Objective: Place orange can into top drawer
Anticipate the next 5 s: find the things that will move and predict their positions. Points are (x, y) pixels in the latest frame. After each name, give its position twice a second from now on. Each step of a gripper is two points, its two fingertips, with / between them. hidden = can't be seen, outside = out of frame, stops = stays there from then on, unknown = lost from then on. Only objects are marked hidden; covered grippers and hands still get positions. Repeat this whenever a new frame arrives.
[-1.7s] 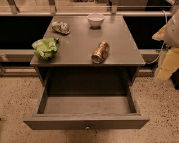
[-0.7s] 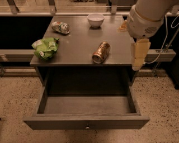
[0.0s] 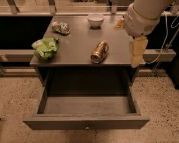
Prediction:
orange soda can: (100, 52) (100, 52) (101, 52) (101, 52) (101, 53) (103, 50) (106, 40) (114, 34) (120, 33) (117, 34) (109, 49)
robot gripper with yellow fingers: (113, 28)/(134, 67) (99, 34)/(125, 64) (86, 40)/(117, 61) (83, 46)/(115, 62) (88, 53)/(112, 63) (93, 54)/(109, 62) (94, 42)/(109, 54) (102, 33)/(114, 48) (109, 31)/(118, 47) (106, 31)/(115, 48) (101, 43)/(106, 60)

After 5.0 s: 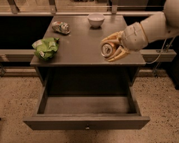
orange soda can: (109, 49) (107, 51) (106, 51) (106, 51) (105, 51) (104, 52) (110, 62) (119, 74) (122, 78) (114, 80) (95, 86)
robot gripper with yellow fingers: (101, 43)/(106, 60) (99, 44)/(102, 60) (98, 44)/(101, 61) (97, 43)/(101, 61) (96, 43)/(102, 62) (93, 42)/(97, 64) (102, 51)/(101, 72) (114, 63)/(110, 80) (117, 67)/(113, 83) (109, 68)/(106, 83) (89, 76)/(88, 89)

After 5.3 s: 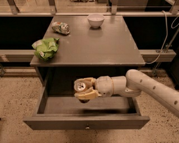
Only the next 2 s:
orange soda can: (82, 92) (78, 93) (76, 94) (74, 95) (72, 96)
robot gripper with yellow fingers: (75, 82)/(75, 95) (73, 83)/(71, 95) (71, 83)/(69, 97) (69, 83)/(67, 98) (67, 84)/(64, 100)

